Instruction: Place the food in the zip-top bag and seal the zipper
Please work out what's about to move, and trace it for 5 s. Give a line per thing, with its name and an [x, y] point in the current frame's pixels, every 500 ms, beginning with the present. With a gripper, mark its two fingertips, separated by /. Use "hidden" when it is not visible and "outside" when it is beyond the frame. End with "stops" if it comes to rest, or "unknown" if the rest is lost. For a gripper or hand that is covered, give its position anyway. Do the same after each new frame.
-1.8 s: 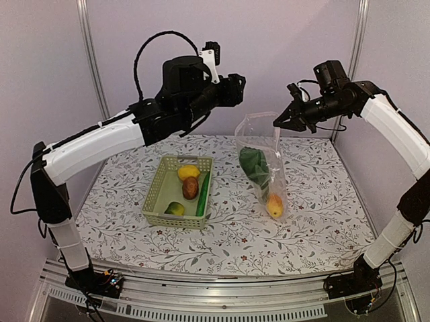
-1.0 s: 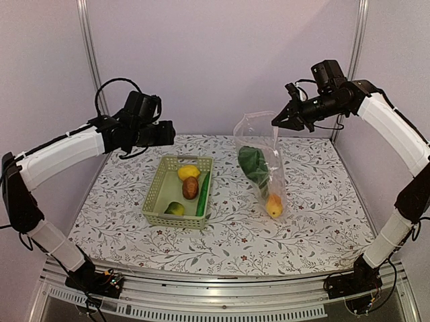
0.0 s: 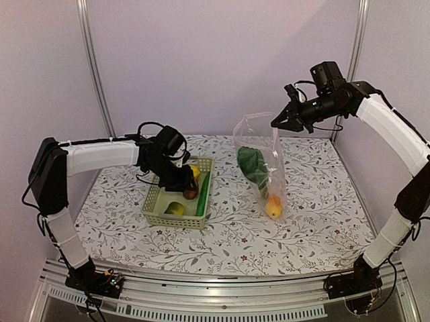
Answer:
green cucumber: [203, 194] [203, 194] [203, 193] [199, 186] [188, 171] [177, 176] [169, 185] [164, 188] [160, 189] stops
robot's left gripper: [186, 191]/[196, 190] [190, 203]/[200, 202] [194, 214]/[203, 214] [191, 206]/[197, 206] [181, 189]/[187, 189] [174, 184]/[183, 184] [167, 168]/[179, 168] [168, 165]/[176, 166] [160, 172]/[170, 174] [160, 174]/[169, 177] [163, 177]/[166, 178]

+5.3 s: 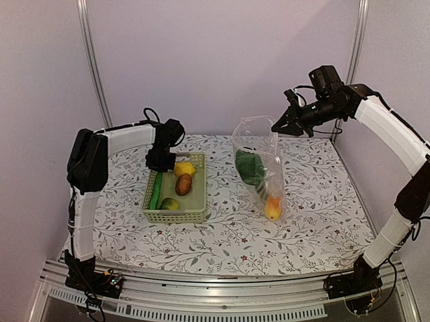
clear zip-top bag: [261, 165] [261, 165] [263, 165] [265, 166] [266, 166] [267, 166] [266, 166] [266, 166] [265, 166] [266, 161] [270, 163]
green cucumber: [157, 188] [177, 141] [215, 95] [248, 96] [262, 114] [268, 139] [274, 164] [276, 177] [275, 178] [277, 174] [282, 174]
leafy green vegetable: [251, 170] [251, 170] [255, 170] [256, 171] [257, 172] [258, 172] [259, 171] [259, 171] [258, 170] [260, 166] [264, 169]
orange-yellow fruit: [273, 208] [273, 208] [275, 207] [276, 207] [277, 207] [277, 206] [277, 206] [276, 207] [275, 208] [277, 204] [284, 205]
robot's left gripper: [160, 171]/[162, 171] [179, 107]/[182, 107] [208, 58]/[211, 57] [246, 62]/[248, 62] [255, 79]/[257, 79] [259, 104]/[269, 102] [246, 85]/[261, 84] [161, 102]/[187, 93] [144, 127]/[171, 126] [159, 151]/[178, 153] [157, 160]/[176, 163]
robot's right gripper: [273, 130]/[273, 130] [273, 130]/[273, 130] [276, 129]/[276, 130] [279, 132]/[279, 132] [280, 132]/[280, 132] [280, 131]/[281, 132] [280, 130]/[280, 130] [278, 130]/[278, 130] [278, 129]/[278, 129] [280, 123]/[280, 124] [281, 124]/[282, 125]

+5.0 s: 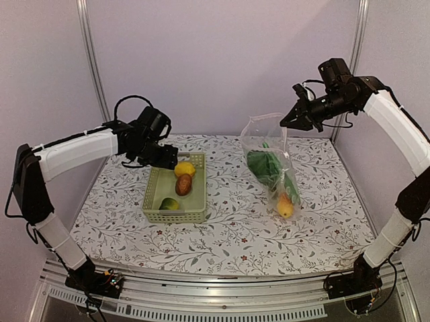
brown potato: [183, 184] [183, 184] [183, 184] [181, 184] [181, 187] [179, 187] [180, 163] [241, 97] [253, 126] [261, 158] [255, 161]
robot's left gripper: [157, 160]/[176, 163] [158, 162]/[177, 165] [172, 171]/[191, 173] [172, 176]/[189, 178] [174, 181]/[191, 182] [171, 187]/[188, 188] [177, 162]/[191, 162] [237, 92]/[252, 92] [265, 117]/[280, 119] [257, 102]/[285, 104] [223, 102]/[245, 101]

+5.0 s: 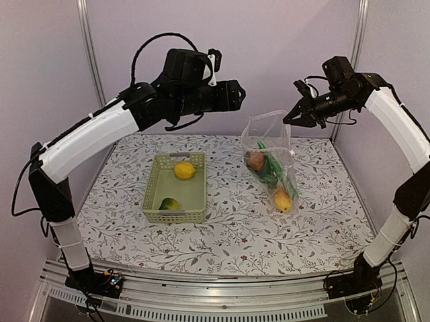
green cucumber: [278, 170] [277, 174] [275, 174] [265, 168] [265, 168] [265, 168] [265, 168] [264, 168] [266, 168] [286, 174] [286, 174]
brown potato: [255, 160] [253, 166] [254, 167] [255, 165] [255, 166] [255, 166] [254, 167] [254, 168] [256, 168] [267, 172] [265, 171]
green-yellow mango: [169, 205] [169, 205] [169, 205] [169, 205] [169, 205] [169, 205] [169, 205] [170, 205] [184, 173] [204, 105] [243, 92]
leafy green vegetable: [264, 169] [262, 174] [262, 175] [260, 174] [261, 174] [261, 174] [260, 174] [259, 175] [261, 175] [274, 176] [272, 175]
orange-yellow fruit: [282, 199] [282, 203] [279, 202] [266, 197] [267, 197] [267, 197] [267, 198] [267, 198] [268, 198] [293, 199] [292, 200]
robot's left gripper: [223, 97]/[245, 95] [237, 136]/[247, 135] [248, 134]/[248, 134] [247, 127]/[248, 127] [211, 114]/[230, 115] [171, 167]/[190, 170] [157, 198]/[177, 200] [166, 205]/[179, 205] [178, 171]/[191, 170] [200, 106]/[210, 102] [237, 92]/[246, 89]
robot's right gripper: [285, 122]/[285, 122] [281, 129]/[281, 129] [281, 132]/[281, 132] [283, 127]/[283, 127] [283, 127]/[283, 128] [282, 127]/[282, 127] [280, 132]/[280, 132] [282, 131]/[282, 131] stops

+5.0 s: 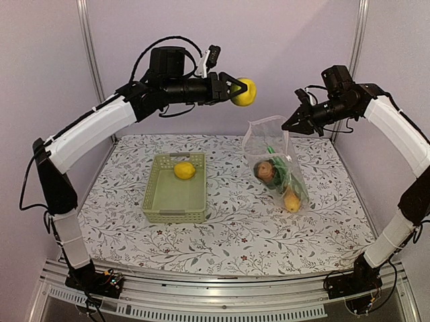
clear zip-top bag: [275, 164] [274, 165] [272, 164] [271, 165] [270, 165] [270, 165] [266, 162] [259, 153] stops
green cucumber: [286, 174] [285, 174] [284, 173] [285, 175] [285, 176] [284, 175] [278, 173] [259, 166] [261, 165] stops
brown potato: [265, 171] [262, 170] [260, 169] [258, 170] [257, 170] [256, 169] [255, 168] [251, 165] [254, 164] stops
green-yellow mango: [243, 92] [257, 119] [260, 132] [264, 147] [276, 155] [284, 189] [279, 194] [258, 189] [262, 189] [263, 189] [265, 190]
leafy green vegetable: [272, 175] [270, 175] [268, 175] [266, 176] [266, 176] [265, 175] [262, 174] [253, 171] [255, 171] stops
orange-yellow fruit: [292, 200] [290, 200] [290, 200] [289, 200] [288, 201] [288, 202] [280, 201] [256, 196] [259, 196] [261, 196] [264, 197]
robot's left gripper: [237, 92]/[246, 89] [254, 121]/[262, 119] [255, 132]/[265, 131] [255, 126]/[270, 123] [248, 109]/[262, 105] [232, 132]/[244, 129] [243, 138]/[243, 138] [245, 124]/[245, 124] [229, 113]/[241, 110] [172, 128]/[187, 124] [168, 153]/[188, 149]

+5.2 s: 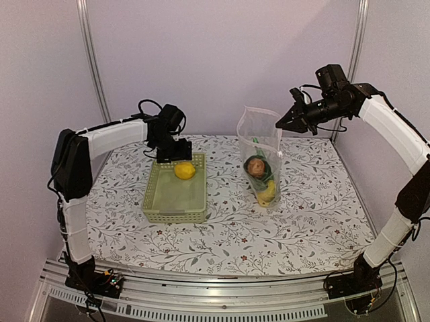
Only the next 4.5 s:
clear zip-top bag: [259, 154] [260, 154] [260, 156] [261, 157] [261, 157] [260, 158] [259, 159] [262, 162] stops
green cucumber: [263, 166] [263, 166] [263, 167] [264, 168] [264, 168] [264, 168] [264, 168] [267, 170] [273, 173] [276, 175]
green-yellow mango: [266, 191] [266, 191] [266, 192] [266, 193] [266, 193] [266, 193] [265, 193] [269, 193] [275, 194] [277, 194]
yellow lemon: [185, 170] [185, 170] [185, 170] [184, 169] [191, 144] [223, 112] [249, 106] [256, 123] [259, 141] [264, 154]
orange-yellow fruit: [265, 197] [265, 197] [264, 197] [264, 197] [264, 197] [264, 197] [264, 197] [267, 198] [272, 199] [275, 199]
robot's left gripper: [171, 161]/[191, 159] [171, 169]/[195, 168] [173, 170]/[195, 169] [176, 170]/[195, 170] [177, 143]/[198, 143] [214, 99]/[236, 100] [246, 104]/[267, 116] [248, 122]/[268, 137] [240, 122]/[265, 138] [232, 85]/[260, 102]

